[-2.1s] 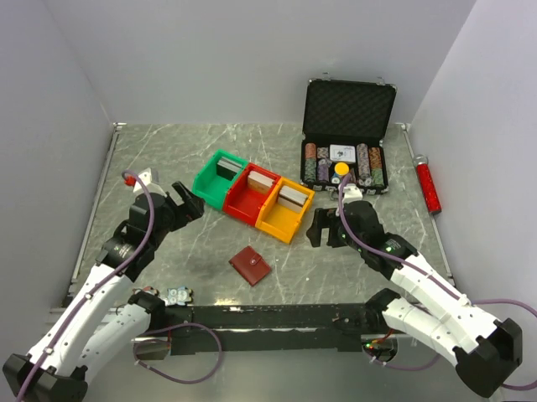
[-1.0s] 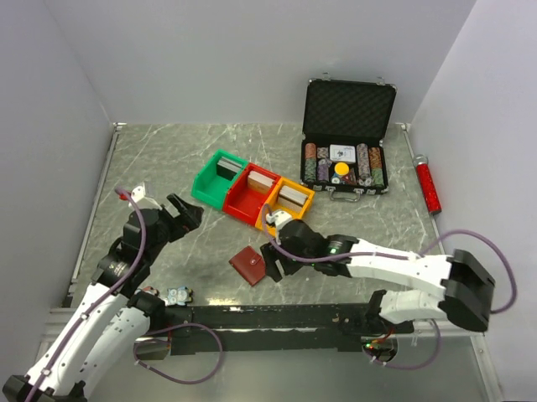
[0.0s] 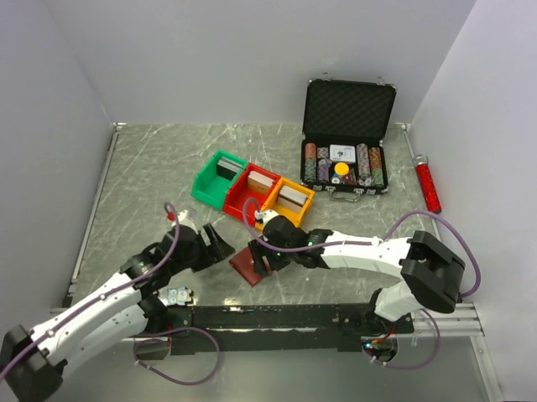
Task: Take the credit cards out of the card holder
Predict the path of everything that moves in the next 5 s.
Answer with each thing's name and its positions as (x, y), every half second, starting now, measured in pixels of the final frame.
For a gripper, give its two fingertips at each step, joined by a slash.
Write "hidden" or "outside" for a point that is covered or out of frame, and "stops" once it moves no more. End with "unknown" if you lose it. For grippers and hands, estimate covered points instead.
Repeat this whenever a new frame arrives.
robot's left gripper: (214, 258)/(233, 249) (219, 268)/(237, 262) (225, 267)/(237, 263) (226, 264)/(241, 260) (231, 262)/(238, 260) (229, 256)/(236, 254) (228, 254)/(238, 251) (234, 259)/(242, 257) (233, 257)/(242, 255) (227, 257)/(242, 252) (232, 260)/(248, 254)
robot's right gripper: (255, 270)/(273, 260) (256, 269)/(272, 260) (256, 275)/(271, 267) (261, 268)/(278, 260) (261, 266)/(272, 261) (261, 275)/(272, 270) (262, 270)/(271, 267) (260, 272)/(267, 269) (263, 270)/(263, 270) stops

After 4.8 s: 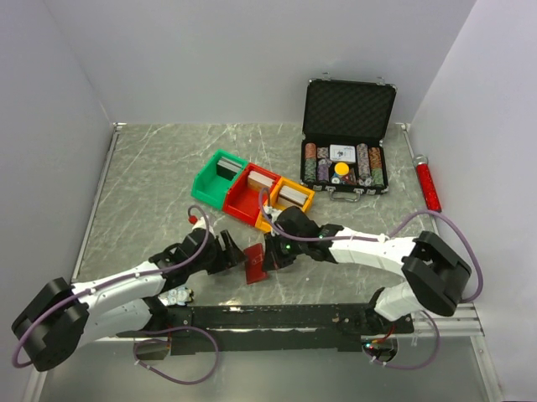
red leather card holder: (256, 263) (253, 254) (250, 248) (248, 249) (247, 249) (246, 247) (246, 243) (247, 239) stops
robot's left gripper: (230, 263)/(246, 257) (231, 250)/(245, 244) (237, 245)/(246, 242) (242, 241)/(245, 241) (241, 241)/(241, 241) (243, 238)/(244, 238) (246, 227)/(248, 226) (242, 231)/(245, 229) stops
robot's right gripper: (262, 269)/(262, 269) (260, 260)/(260, 260) (257, 254)/(257, 254) (257, 255)/(257, 255) (257, 255)/(257, 255) (255, 244)/(265, 237) (254, 235)/(265, 228) (255, 235)/(266, 228) (249, 238)/(262, 229) (247, 239)/(258, 232) (249, 238)/(257, 232)

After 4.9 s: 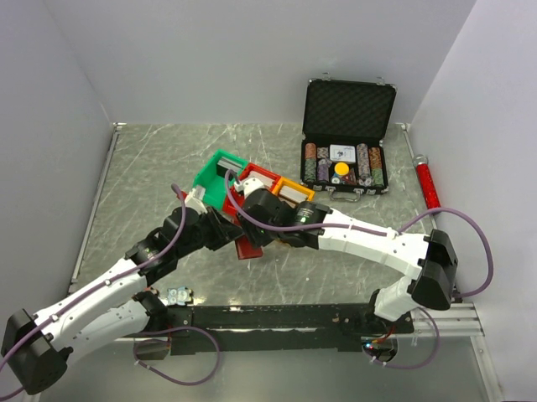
red leather card holder: (247, 239) (247, 239) (247, 239) (247, 238) (247, 238) (249, 237) (254, 239) (261, 245) (266, 249) stops
robot's left gripper: (242, 232)/(244, 230) (242, 232)/(244, 231) (242, 233)/(244, 232) (240, 232)/(242, 231) (240, 232)/(242, 231) (240, 231)/(242, 230) (247, 233)/(248, 233) (257, 237)/(257, 238) (261, 243)/(260, 244) stops
robot's right gripper: (249, 237)/(258, 231) (249, 237)/(254, 233) (252, 235)/(252, 235) (252, 233)/(252, 233) (253, 233)/(253, 233) (266, 233)/(266, 233) (282, 228)/(282, 228) (283, 228)/(296, 220) (283, 237)/(289, 228) (282, 238)/(284, 232) (279, 241)/(280, 236)

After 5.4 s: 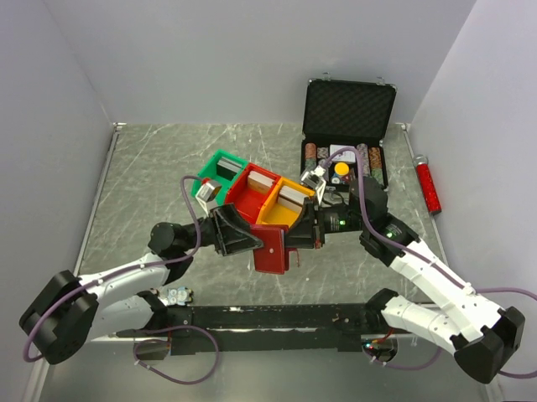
red leather card holder: (271, 249) (276, 242) (281, 235) (280, 234) (278, 234) (277, 234) (277, 235) (279, 237) (279, 236) (279, 225) (278, 221)
robot's left gripper: (268, 238)/(263, 243) (267, 229)/(262, 239) (270, 227)/(268, 234) (271, 229)/(272, 235) (266, 228)/(266, 237) (263, 229)/(264, 238) (261, 228)/(262, 236) (260, 231)/(261, 236) (261, 234)/(261, 234) (266, 218)/(266, 218) (263, 213)/(263, 213)
robot's right gripper: (276, 243)/(276, 243) (282, 230)/(282, 230) (289, 227)/(289, 227) (290, 228)/(290, 228) (291, 226)/(291, 226) (286, 230)/(286, 230) (287, 229)/(287, 229) (286, 231)/(286, 231) (287, 229)/(287, 229) (282, 230)/(293, 222) (282, 227)/(289, 219)

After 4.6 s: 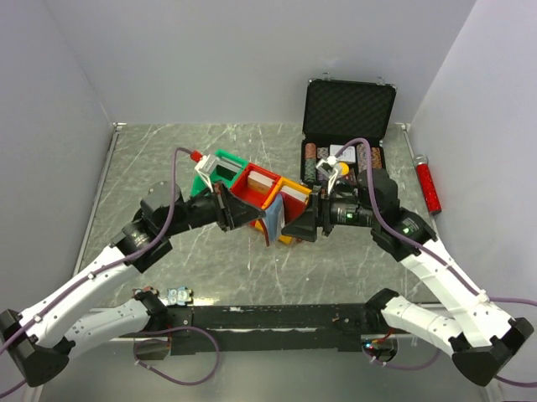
red leather card holder: (279, 218) (278, 221) (279, 221) (281, 225) (289, 221) (290, 221) (288, 221) (283, 225) (278, 230) stops
robot's left gripper: (264, 212)/(264, 212) (263, 211)/(263, 211) (264, 212)/(264, 212) (263, 213)/(263, 213) (260, 223)/(270, 230) (265, 217)/(271, 225) (272, 218)/(278, 226) (278, 221)/(282, 224) (276, 226)/(276, 226) (272, 227)/(272, 227) (269, 230)/(270, 230)
robot's right gripper: (282, 230)/(292, 221) (282, 226)/(288, 218) (281, 222)/(286, 218) (287, 220)/(287, 220) (295, 218)/(295, 218) (301, 218)/(301, 218) (302, 219)/(302, 219) (296, 222)/(296, 221) (290, 227)/(295, 223) stops

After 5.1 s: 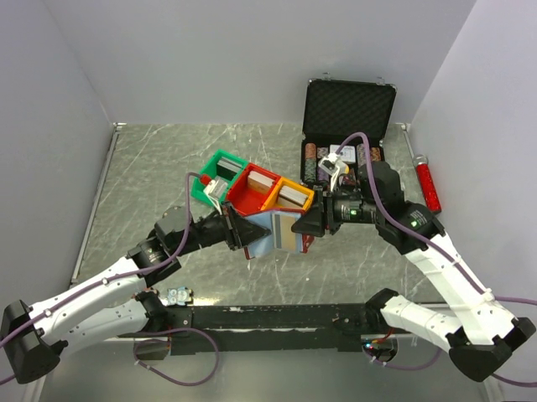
red leather card holder: (276, 233) (275, 235) (273, 236) (273, 236) (273, 236) (271, 239) (275, 253) (275, 264) (274, 270) stops
robot's left gripper: (269, 230)/(270, 230) (269, 231)/(269, 231) (268, 233)/(268, 233) (268, 233)/(268, 233) (268, 233)/(269, 233) (266, 237)/(266, 237) (269, 250)/(270, 250) (270, 262)/(271, 262) (264, 266)/(271, 267) (247, 260)/(258, 261) (268, 256)/(274, 257)
robot's right gripper: (291, 227)/(296, 224) (293, 226)/(297, 223) (294, 226)/(297, 223) (294, 226)/(296, 224) (294, 227)/(295, 226) (303, 228)/(304, 228) (309, 232)/(312, 230) (296, 249)/(297, 248) (287, 259)/(289, 258) (288, 258)/(290, 257) (281, 265)/(283, 264)

